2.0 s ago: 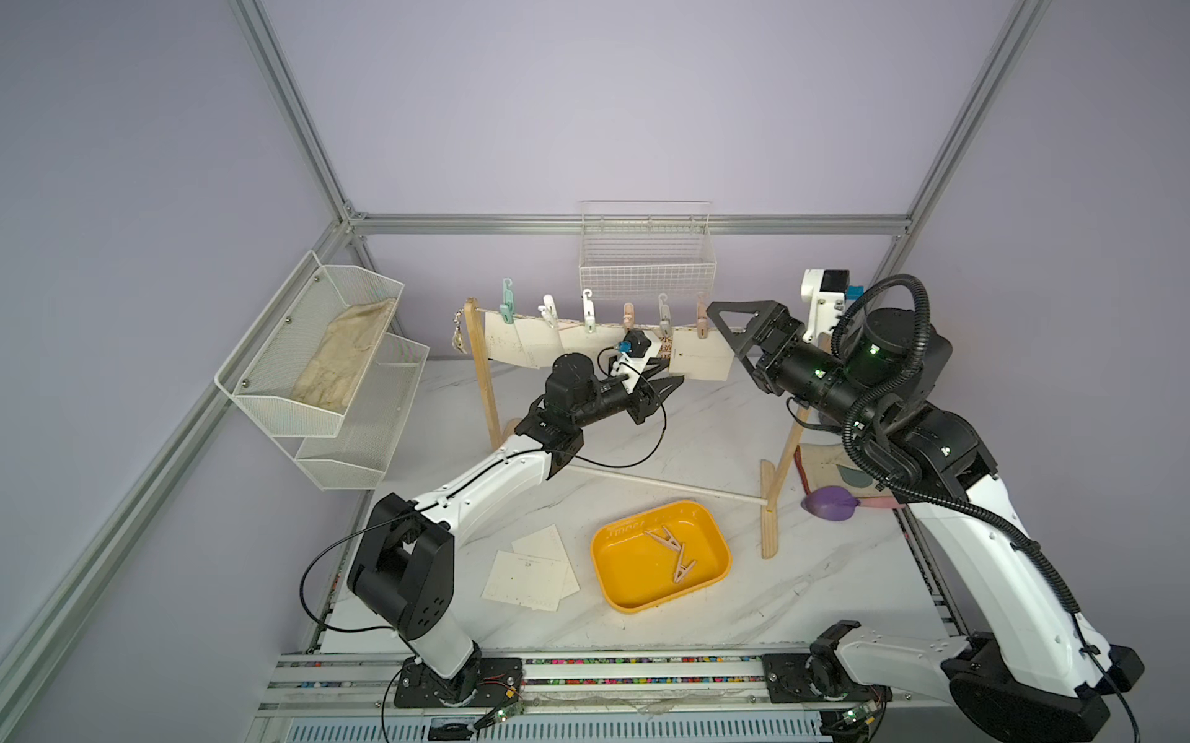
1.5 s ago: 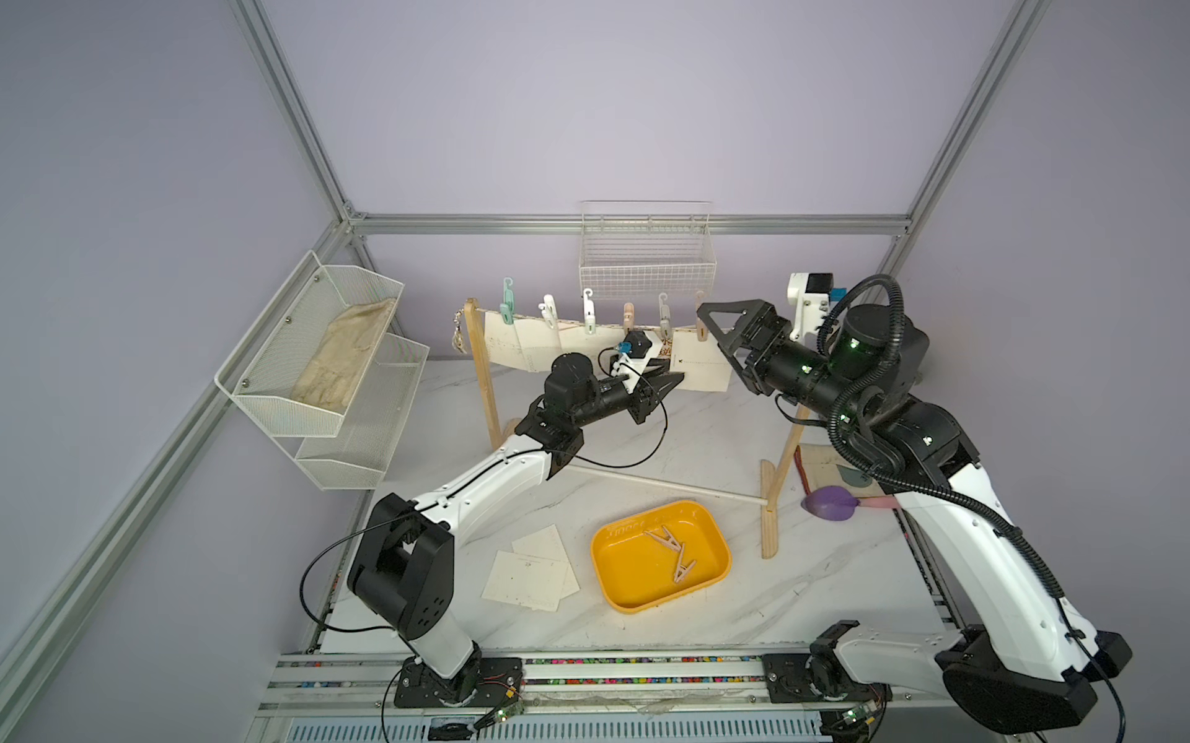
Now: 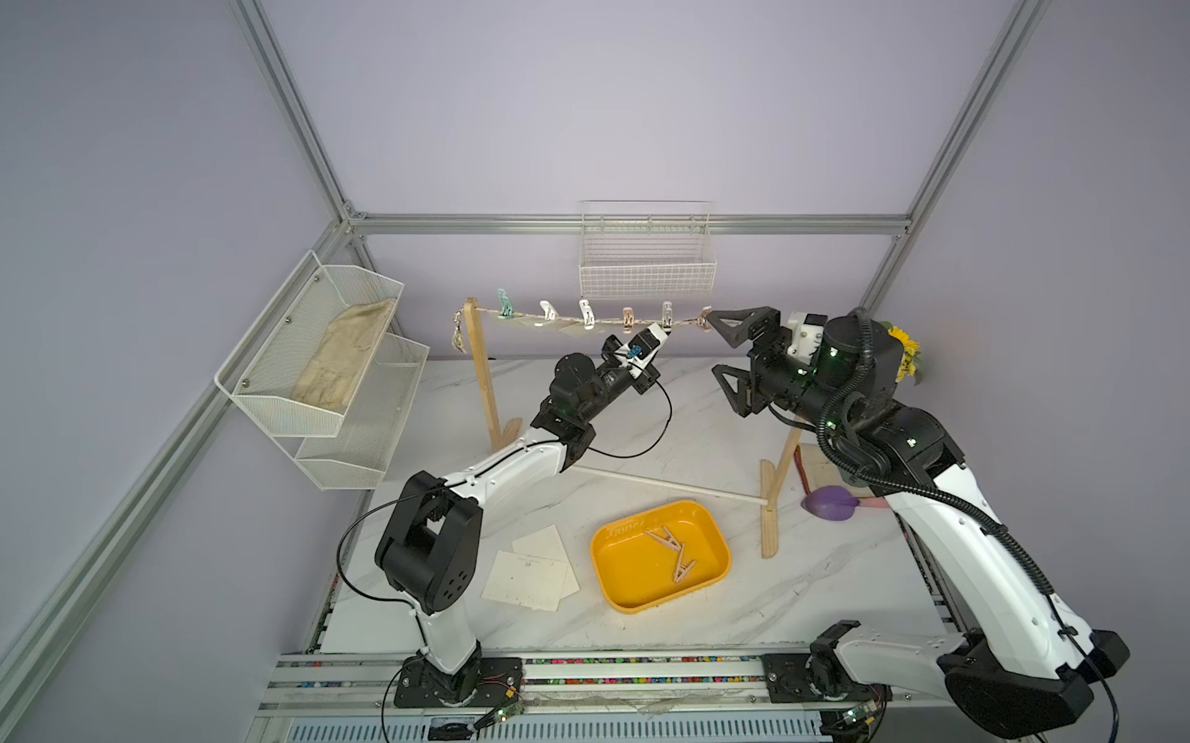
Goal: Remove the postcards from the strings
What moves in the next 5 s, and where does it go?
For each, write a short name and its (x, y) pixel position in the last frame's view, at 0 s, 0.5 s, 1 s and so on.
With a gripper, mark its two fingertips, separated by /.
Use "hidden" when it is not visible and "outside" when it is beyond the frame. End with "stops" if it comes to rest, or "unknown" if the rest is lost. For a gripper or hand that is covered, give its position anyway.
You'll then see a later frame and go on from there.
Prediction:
plain cream postcard: (692, 327) (690, 325) (690, 325) (689, 325) (688, 323) (688, 323) (688, 322) (686, 326) (690, 347) (686, 368) (631, 399)
pink clothespin: (705, 318) (703, 319) (704, 320) (706, 322) (701, 320) (698, 320) (699, 316) (707, 317) (717, 326) (720, 341) (714, 384)
postcard with red characters: (658, 325) (658, 323) (658, 324) (658, 325) (656, 323) (656, 323) (656, 322) (656, 324) (657, 341) (658, 354) (659, 358)
robot's left gripper: (667, 330)/(668, 331) (665, 327)/(666, 328) (666, 325)/(667, 327) (666, 326)/(667, 327) (665, 327)/(666, 328) (665, 327)/(666, 328) (666, 327)/(667, 328) (667, 328)/(668, 329) (675, 359)/(676, 360) (678, 387)/(679, 389) (621, 416)/(623, 417)
robot's right gripper: (711, 315)/(715, 367) (697, 308)/(700, 356) (703, 306)/(704, 340) (710, 306)/(710, 332) (701, 302)/(701, 329) (697, 312)/(699, 332) (698, 318)/(699, 330) (708, 321)/(709, 332) (716, 332)/(717, 344) (714, 355)/(716, 367) (741, 382)/(745, 386)

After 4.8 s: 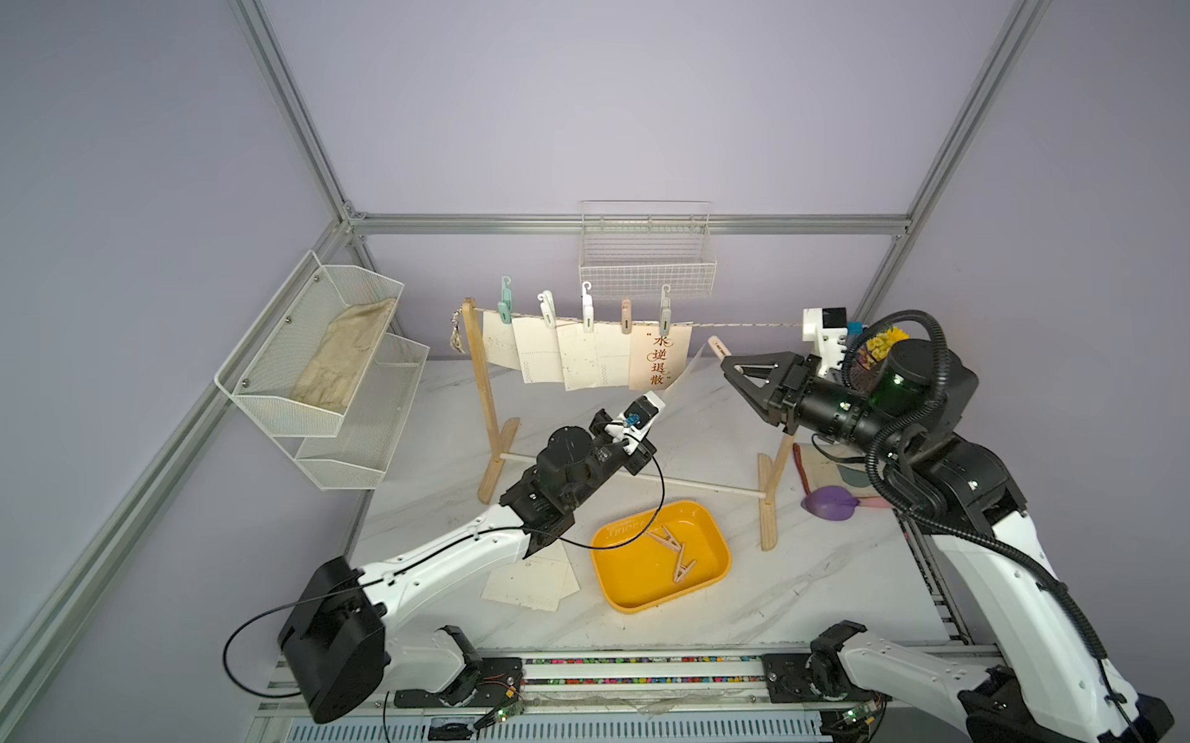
plain cream postcard: (681, 377) (556, 433) (539, 498) (541, 517) (543, 536) (545, 555) stops
pink clothespin: (721, 351) (703, 433) (694, 505) (684, 519) (674, 534) (664, 548) stops
robot's left gripper: (658, 405)/(659, 407) (556, 462)/(558, 462) (541, 521)/(542, 521) (539, 541)/(540, 540) (542, 545)/(543, 544) (539, 556)/(540, 555) (547, 553)/(553, 543) (532, 553)/(551, 530) (581, 432)/(626, 450) (614, 356)/(660, 392) (619, 346)/(657, 381)
robot's right gripper: (724, 362)/(726, 371) (705, 441)/(712, 443) (692, 510)/(701, 513) (683, 523)/(704, 529) (685, 514)/(708, 521) (685, 513)/(709, 519) (685, 511)/(708, 517) (683, 495)/(708, 501) (687, 419)/(706, 424) (679, 327)/(686, 363) (678, 298)/(681, 342)

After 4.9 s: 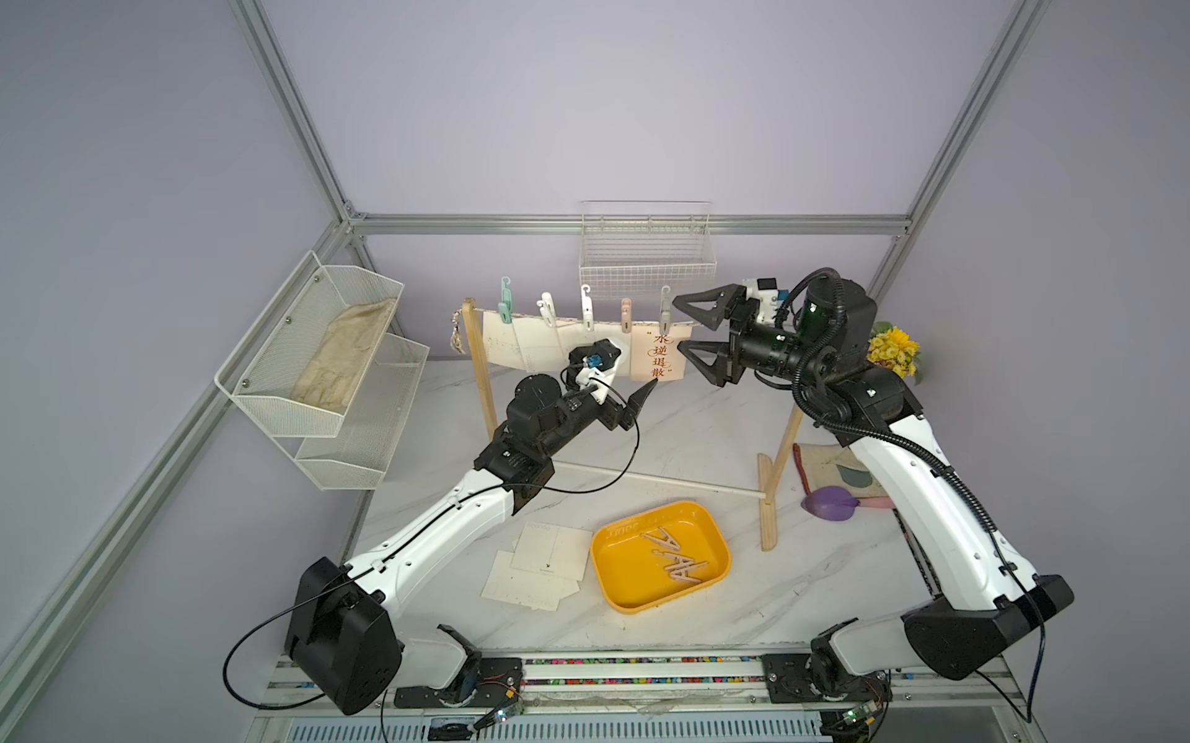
postcard with red characters: (658, 353) (660, 353) (660, 351) (660, 340) (654, 327) (651, 323) stops
robot's left gripper: (615, 345)/(655, 379) (631, 348)/(663, 380) (641, 351)/(664, 374) (639, 342)/(654, 354) (635, 331)/(645, 339) (636, 329)/(643, 333) stops
robot's right gripper: (676, 300)/(679, 344) (682, 294)/(684, 340) (683, 291)/(683, 338) (680, 290)/(680, 338) (678, 290)/(676, 336) (662, 303)/(661, 339) (661, 308)/(661, 334) (660, 303)/(660, 330) (660, 299)/(660, 330) (672, 298)/(671, 329) (669, 288)/(668, 320)

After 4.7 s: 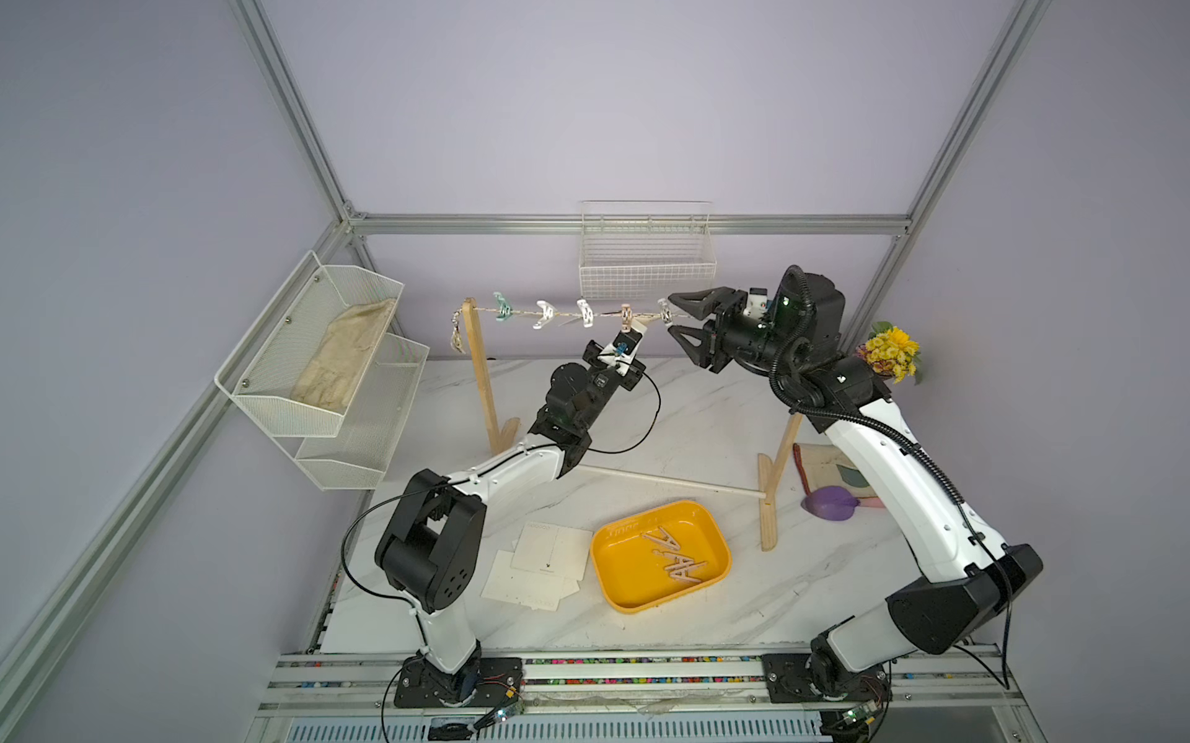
postcard with red characters: (649, 319) (648, 319) (647, 319) (646, 321) (645, 324) (645, 335) (645, 345) (647, 354) (648, 363) stops
grey clothespin: (666, 312) (664, 314) (662, 316) (659, 319) (657, 324) (661, 337) (664, 347) (665, 348) stops
robot's left gripper: (639, 324)/(641, 325) (639, 324)/(641, 325) (640, 325)/(641, 326) (640, 325)/(641, 326) (638, 325)/(640, 326) (635, 339)/(637, 340) (641, 351)/(643, 352) (639, 368)/(640, 369) (636, 388)/(637, 389) stops
robot's right gripper: (673, 296)/(671, 327) (660, 289)/(659, 323) (649, 299)/(650, 326) (649, 307)/(649, 324) (649, 309)/(649, 323) (654, 331)/(655, 345) (656, 340)/(657, 354) (658, 336)/(658, 349) (654, 341)/(654, 354) (665, 327)/(661, 339) (660, 314)/(657, 327)

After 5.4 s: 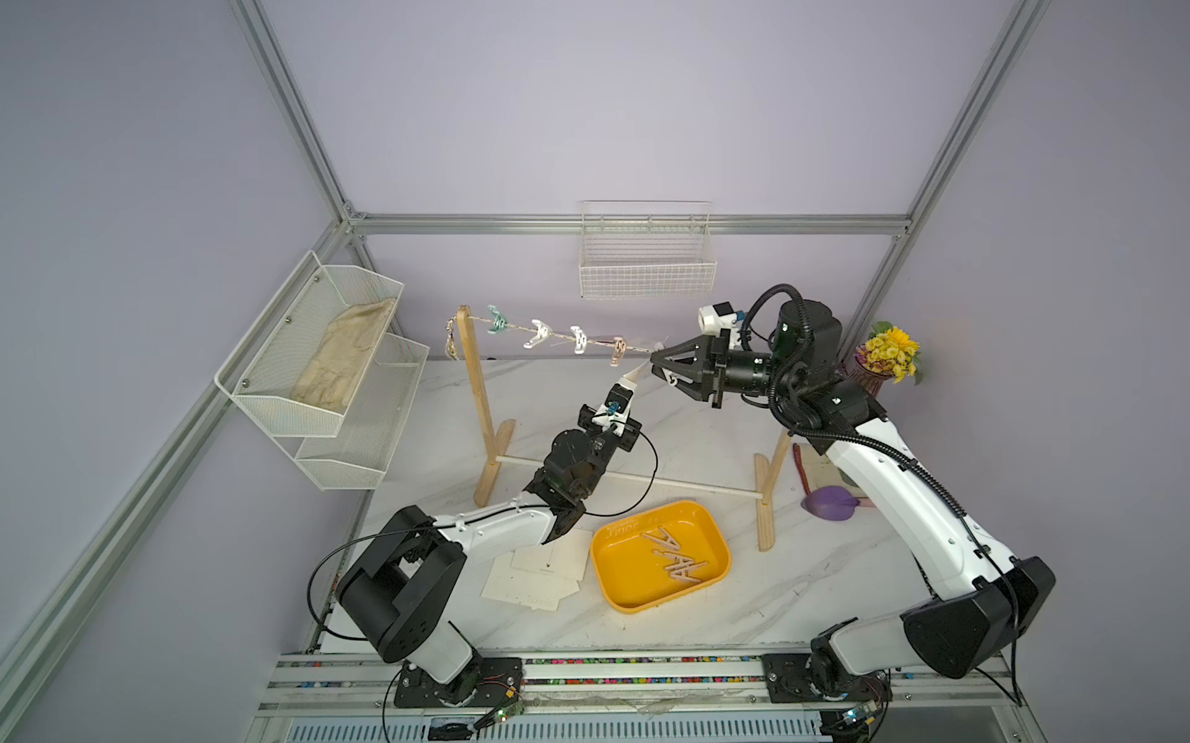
postcard with red characters: (642, 370) (638, 362) (615, 401) (591, 440) (570, 489) (560, 571) (570, 600) (584, 591) stops
robot's left gripper: (631, 385)/(632, 386) (629, 384)/(631, 385) (630, 395)/(631, 396) (615, 439)/(616, 439) (571, 520)/(572, 520) (559, 603)/(561, 602) (570, 628)/(571, 627) (585, 614)/(586, 614) (577, 614)/(596, 608) (551, 579)/(583, 571) (558, 500)/(594, 500)
robot's right gripper: (651, 359)/(652, 370) (648, 359)/(651, 379) (651, 358)/(654, 377) (677, 398)/(688, 391) (720, 383)/(744, 361) (710, 370)/(736, 351) (711, 369)/(737, 350) (711, 369)/(737, 350) (710, 369)/(738, 349) (707, 373)/(737, 350) (706, 304)/(726, 310)

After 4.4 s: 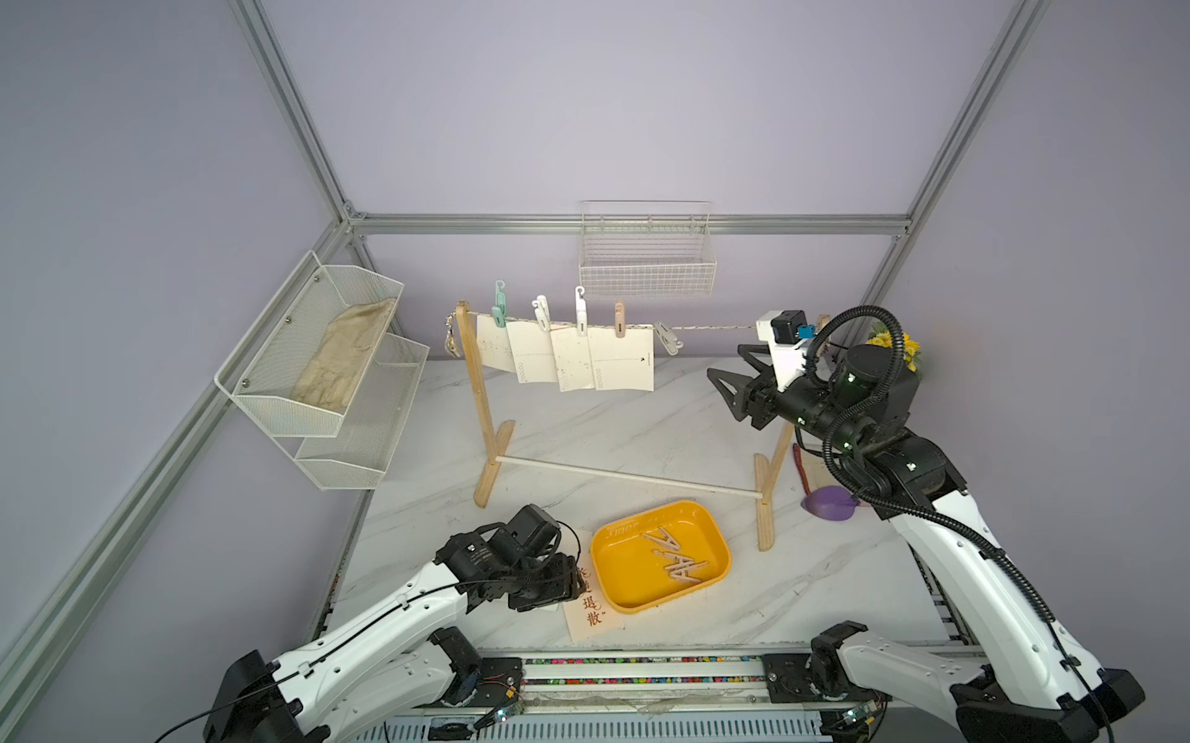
grey clothespin: (667, 340) (667, 340) (667, 340) (667, 341) (667, 342) (666, 341) (664, 338) (671, 349) (670, 362) (665, 372) (652, 460)
robot's left gripper: (552, 597)/(583, 588) (555, 511)/(591, 509) (568, 489)/(605, 490) (573, 488)/(610, 489) (577, 487)/(614, 488) (579, 486)/(616, 488) (579, 486)/(616, 487) (569, 462)/(610, 464) (558, 445)/(604, 451) (560, 446)/(606, 452) (565, 424)/(614, 437)
robot's right gripper: (708, 372)/(737, 350) (713, 315)/(741, 310) (683, 321)/(690, 356) (676, 326)/(677, 358) (667, 327)/(668, 353) (662, 334)/(663, 353) (661, 339)/(662, 352) (674, 357)/(675, 367) (670, 376)/(671, 385) (665, 373)/(670, 378) (671, 486)/(682, 484)

